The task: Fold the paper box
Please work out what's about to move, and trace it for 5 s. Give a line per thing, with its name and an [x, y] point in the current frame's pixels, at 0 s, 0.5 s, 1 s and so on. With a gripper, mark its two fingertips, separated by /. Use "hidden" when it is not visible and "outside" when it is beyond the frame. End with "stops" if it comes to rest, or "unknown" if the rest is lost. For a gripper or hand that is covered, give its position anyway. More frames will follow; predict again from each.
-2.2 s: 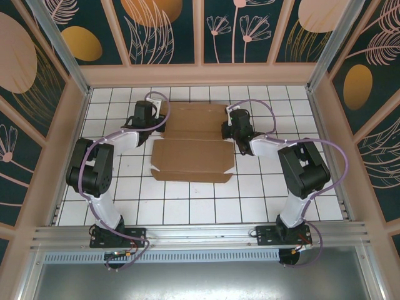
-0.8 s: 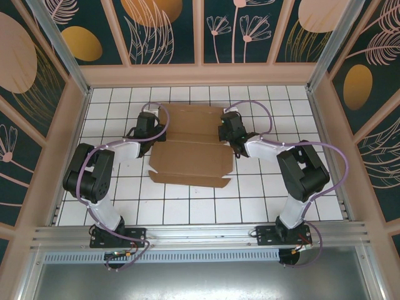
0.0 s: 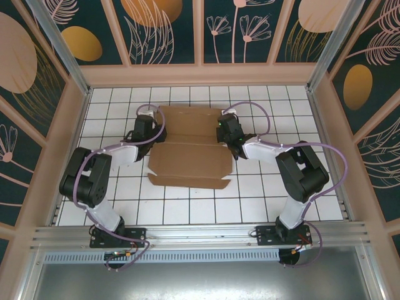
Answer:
brown cardboard box: [191, 148] [196, 150] [196, 151] [197, 151] [198, 152] [197, 152] [197, 151] [198, 149] [198, 140] [193, 133] [182, 135]
robot's left gripper: [155, 130]/[162, 128] [152, 123]/[160, 122] [152, 105]/[161, 102] [160, 117]/[166, 115] [160, 118]/[166, 116] [161, 117]/[166, 115] [148, 107]/[158, 102] [139, 107]/[148, 102] [133, 88]/[144, 82] [128, 91]/[139, 85] [120, 94]/[133, 87]
robot's right gripper: [226, 128]/[227, 128] [229, 127]/[230, 127] [230, 128]/[231, 128] [227, 131]/[236, 130] [228, 119]/[241, 117] [229, 112]/[239, 112] [213, 106]/[224, 102] [213, 110]/[217, 109] [226, 102]/[230, 102] [232, 139]/[236, 140] [210, 134]/[222, 132]

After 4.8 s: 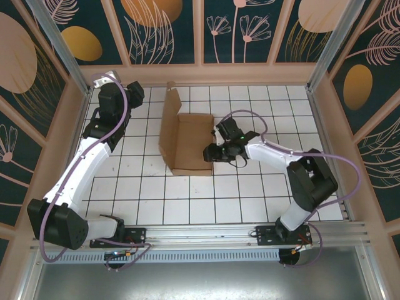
brown cardboard box: [185, 136] [177, 134] [176, 135] [172, 142] [162, 152] [160, 154] [164, 143] [185, 133] [196, 130] stops
robot's left gripper: [122, 91]/[135, 85] [121, 117]/[132, 110] [128, 121]/[138, 114] [132, 122]/[141, 116] [124, 121]/[134, 115] [120, 125]/[131, 119] [119, 127]/[130, 122] [122, 130]/[132, 124] [142, 133]/[151, 129] [136, 119]/[154, 114] [144, 113]/[156, 113]
robot's right gripper: [206, 158]/[214, 158] [204, 105]/[219, 101] [191, 105]/[201, 103] [200, 128]/[209, 127] [203, 149]/[211, 146] [191, 148]/[201, 143] [201, 148]/[202, 148] [221, 149]/[223, 148] [229, 148]/[242, 148] [223, 111]/[237, 110] [243, 97]/[255, 95]

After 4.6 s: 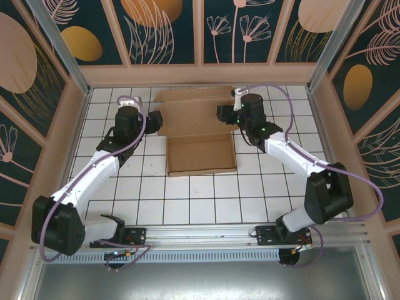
robot's left gripper: [139, 116]/[156, 113] [146, 113]/[158, 114] [144, 113]/[153, 113] [155, 115]/[158, 115] [162, 114]/[162, 114] [159, 107]/[159, 107] [162, 105]/[162, 105] [165, 113]/[165, 113] [167, 117]/[167, 117] stops
robot's right gripper: [220, 107]/[232, 106] [243, 100]/[254, 97] [232, 109]/[240, 106] [230, 109]/[233, 108] [231, 109]/[232, 109] [229, 105]/[230, 105] [230, 97]/[230, 97] [230, 104]/[230, 104] [231, 108]/[232, 108] [231, 114]/[233, 114] [229, 112]/[232, 112]

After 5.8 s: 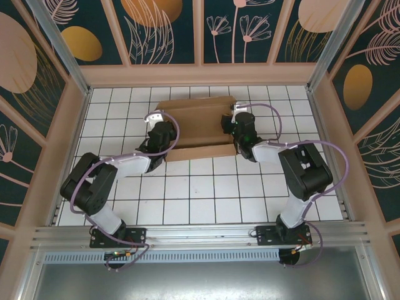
brown cardboard box: [199, 128] [198, 143] [195, 150] [196, 153] [200, 157] [203, 161] [205, 164] [204, 167] stops
robot's left gripper: [166, 123]/[166, 123] [166, 134]/[166, 134] [161, 138]/[161, 138] [163, 136]/[163, 136] [175, 135]/[175, 135] [174, 136]/[178, 136] [162, 142]/[174, 142] [134, 141]/[146, 138] [137, 127]/[162, 123] [154, 138]/[175, 137] [160, 149]/[180, 151]
robot's right gripper: [225, 116]/[230, 116] [218, 127]/[231, 125] [221, 131]/[237, 126] [232, 122]/[246, 117] [228, 108]/[233, 108] [217, 127]/[223, 127] [217, 130]/[223, 130] [216, 129]/[223, 129] [210, 157]/[220, 154] [229, 154]/[243, 155] [232, 167]/[249, 170]

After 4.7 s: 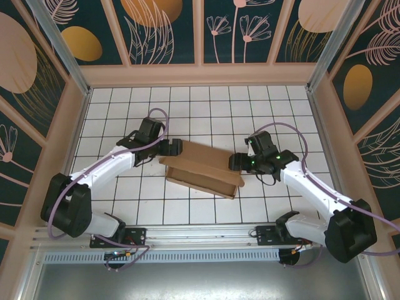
brown cardboard box: [202, 169] [203, 169] [204, 166] [204, 155] [204, 156] [204, 156] [204, 151] stops
robot's left gripper: [158, 145]/[178, 145] [160, 153]/[180, 155] [168, 154]/[180, 153] [166, 151]/[179, 148] [165, 155]/[179, 152] [172, 155]/[178, 153] [171, 152]/[177, 151] [163, 151]/[175, 148] [165, 150]/[176, 147] stops
robot's right gripper: [231, 164]/[247, 166] [232, 169]/[248, 173] [231, 160]/[241, 165] [227, 146]/[239, 149] [228, 152]/[242, 155] [230, 152]/[237, 154] [228, 145]/[235, 147] [230, 142]/[242, 145] [234, 146]/[243, 150] [232, 145]/[243, 148] [208, 149]/[218, 139]

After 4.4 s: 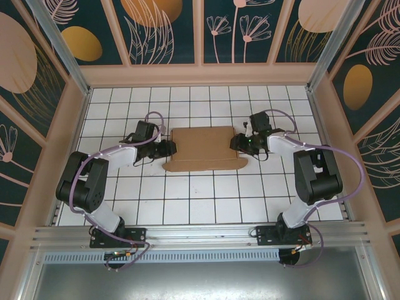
robot's left gripper: [170, 151]/[176, 150] [167, 149]/[174, 148] [167, 149]/[173, 148] [166, 148]/[172, 147] [165, 149]/[173, 148] [165, 136]/[174, 135] [185, 144]/[193, 143] [186, 148]/[194, 146] [186, 147]/[195, 146] [161, 130]/[174, 127] [163, 146]/[172, 143]
robot's right gripper: [231, 147]/[239, 149] [215, 140]/[227, 134] [203, 161]/[206, 146] [201, 161]/[203, 147] [202, 161]/[203, 152] [202, 159]/[203, 155] [201, 158]/[202, 156] [201, 159]/[203, 151] [219, 138]/[228, 133] [233, 134]/[245, 136] [230, 133]/[240, 138]

